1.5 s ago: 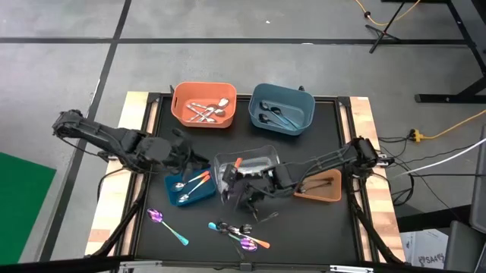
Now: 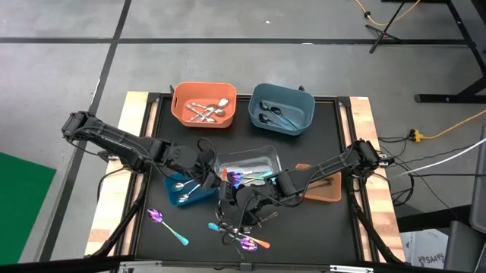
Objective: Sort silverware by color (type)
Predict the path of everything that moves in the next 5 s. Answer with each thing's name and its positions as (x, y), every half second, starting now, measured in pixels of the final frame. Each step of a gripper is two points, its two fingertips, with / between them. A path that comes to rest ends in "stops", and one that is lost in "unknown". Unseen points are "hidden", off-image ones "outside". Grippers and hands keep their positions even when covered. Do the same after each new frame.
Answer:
silver spoon with orange handle: (222, 193) (219, 192) (215, 191) (203, 187) (189, 181) stops
left gripper: (222, 180)/(219, 187) (221, 182)/(218, 187) (219, 184)/(217, 187) (208, 182)/(206, 185) (193, 178)/(192, 182) (191, 178)/(191, 182) (190, 177)/(192, 183) (188, 182)/(189, 190) (181, 211)/(171, 221) (175, 226)/(164, 235) (173, 223)/(163, 231)
right gripper: (220, 193)/(224, 193) (219, 193)/(225, 195) (218, 193)/(225, 197) (221, 194)/(229, 199) (227, 196)/(233, 202) (227, 196)/(233, 202) (239, 197)/(245, 203) (255, 196)/(259, 204) (271, 192)/(274, 201) (277, 191)/(280, 200) (276, 191)/(279, 200)

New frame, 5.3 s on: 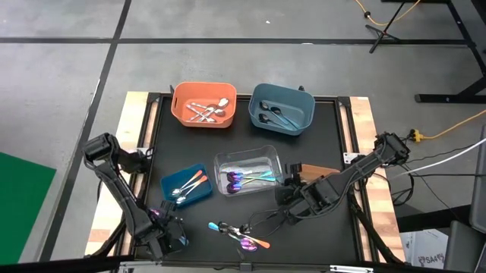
iridescent purple spoon with teal handle: (167, 226) (167, 226) (167, 226) (167, 226) (168, 226) (169, 226) (181, 232) (216, 226) (246, 189) (252, 166) (249, 166)
left gripper: (172, 222)/(163, 231) (172, 222)/(163, 230) (171, 223)/(163, 229) (169, 224)/(166, 227) (169, 224)/(166, 227) (170, 225)/(167, 228) (181, 230)/(178, 233) (213, 224)/(212, 228) (242, 188)/(243, 192) (249, 165)/(251, 169) (246, 166)/(248, 170)
right gripper: (276, 191)/(279, 200) (276, 191)/(279, 200) (276, 191)/(279, 200) (276, 191)/(279, 200) (276, 191)/(279, 200) (276, 191)/(279, 200) (281, 194)/(285, 203) (290, 198)/(294, 207) (293, 199)/(297, 208) stops

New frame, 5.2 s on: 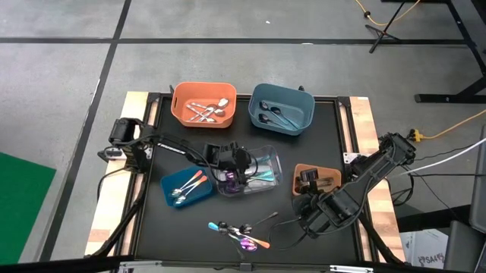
left gripper: (245, 166)/(247, 170) (246, 163)/(247, 167) (246, 163)/(248, 168) (244, 163)/(248, 171) (244, 162)/(249, 172) (244, 164)/(246, 173) (241, 171)/(241, 180) (236, 185)/(235, 193) (232, 198)/(230, 206) stops
right gripper: (294, 199)/(298, 209) (294, 199)/(298, 209) (294, 199)/(298, 209) (294, 199)/(298, 209) (292, 200)/(295, 209) (282, 201)/(287, 211) (271, 205)/(276, 214) (262, 212)/(267, 222) (253, 220)/(258, 229) stops

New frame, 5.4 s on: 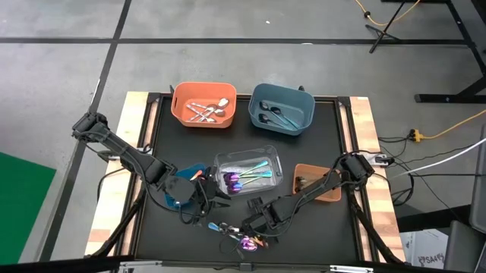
black spoon: (258, 223) (258, 222) (272, 218) (293, 206) (314, 191) (314, 187) stops
left gripper: (232, 198)/(230, 206) (232, 198)/(230, 206) (232, 198)/(231, 206) (233, 200)/(231, 208) (234, 202)/(232, 210) (234, 202)/(232, 210) (234, 202)/(232, 210) (234, 202)/(232, 210) (235, 210)/(232, 218) (235, 230)/(229, 238) (238, 238)/(230, 245)
right gripper: (255, 222)/(257, 226) (255, 221)/(257, 225) (269, 217)/(271, 221) (290, 206)/(292, 209) (311, 190)/(312, 194) (311, 186)/(313, 190) stops

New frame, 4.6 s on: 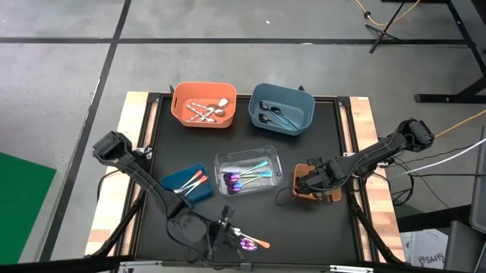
black spoon: (231, 240) (231, 240) (231, 240) (231, 240) (232, 239) (232, 239) (233, 240) (235, 241) (238, 233) (241, 219) (245, 205)
left gripper: (235, 234)/(229, 242) (238, 238)/(230, 245) (237, 236)/(229, 244) (236, 235)/(229, 242) (235, 235)/(229, 241) (233, 236)/(229, 240) (232, 237)/(229, 240) (233, 238)/(231, 241) (237, 230)/(235, 232) (243, 216)/(239, 217) (248, 202)/(244, 202)
right gripper: (311, 186)/(312, 190) (311, 186)/(312, 190) (310, 185)/(312, 190) (305, 182)/(308, 191) (298, 180)/(301, 189) (291, 179)/(294, 188) (287, 178)/(290, 187) (287, 178)/(290, 187) (283, 180)/(286, 189) (277, 184)/(280, 192) (270, 187)/(274, 195)

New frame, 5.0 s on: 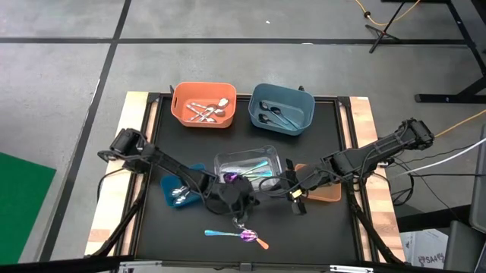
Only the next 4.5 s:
black spoon: (245, 206) (253, 197) (256, 195) (256, 194) (257, 193) (257, 193) (257, 193) (258, 193) (258, 194) (267, 215)
left gripper: (248, 203)/(244, 203) (256, 194)/(252, 194) (259, 192)/(255, 192) (259, 191)/(256, 191) (260, 190)/(256, 190) stops
right gripper: (270, 187)/(274, 195) (265, 190)/(268, 197) (258, 192)/(262, 200) stops

